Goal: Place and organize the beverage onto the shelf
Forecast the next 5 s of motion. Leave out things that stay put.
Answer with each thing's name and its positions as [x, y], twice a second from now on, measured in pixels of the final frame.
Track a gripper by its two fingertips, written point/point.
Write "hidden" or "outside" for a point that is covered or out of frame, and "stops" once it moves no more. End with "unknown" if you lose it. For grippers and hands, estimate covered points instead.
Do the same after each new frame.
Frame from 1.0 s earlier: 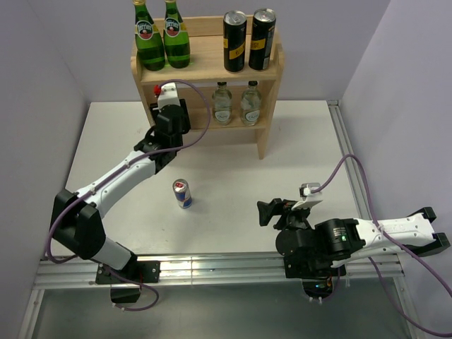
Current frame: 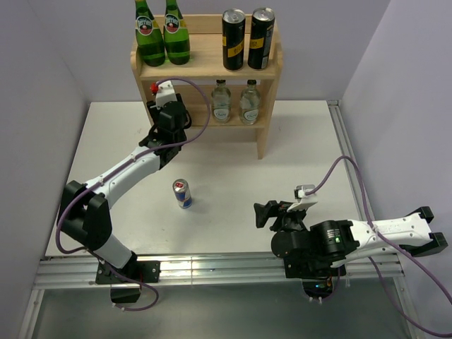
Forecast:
robot's left gripper: [159, 110]/[174, 106] [155, 110]/[178, 102] [154, 111]/[178, 103] [155, 128]/[180, 121] [168, 188]/[192, 186] [175, 200]/[197, 197] [178, 193]/[191, 191] [186, 171]/[200, 169] [179, 120]/[195, 117] [184, 109]/[199, 107] [184, 106]/[199, 105]

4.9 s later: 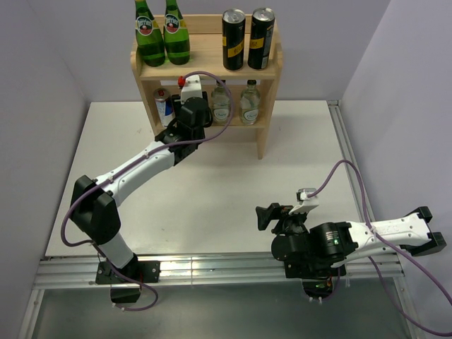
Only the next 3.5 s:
robot's left gripper: [185, 106]/[200, 105] [182, 107]/[197, 105] [181, 106]/[199, 103] [181, 106]/[199, 103] [179, 113]/[205, 109] [178, 145]/[205, 142] [144, 145]/[173, 140] [135, 143]/[164, 139]
robot's right gripper: [257, 207]/[281, 206] [257, 207]/[281, 206] [257, 207]/[281, 206] [257, 207]/[281, 206] [257, 207]/[281, 206] [256, 207]/[280, 205] [260, 182]/[286, 179] [261, 181]/[288, 178]

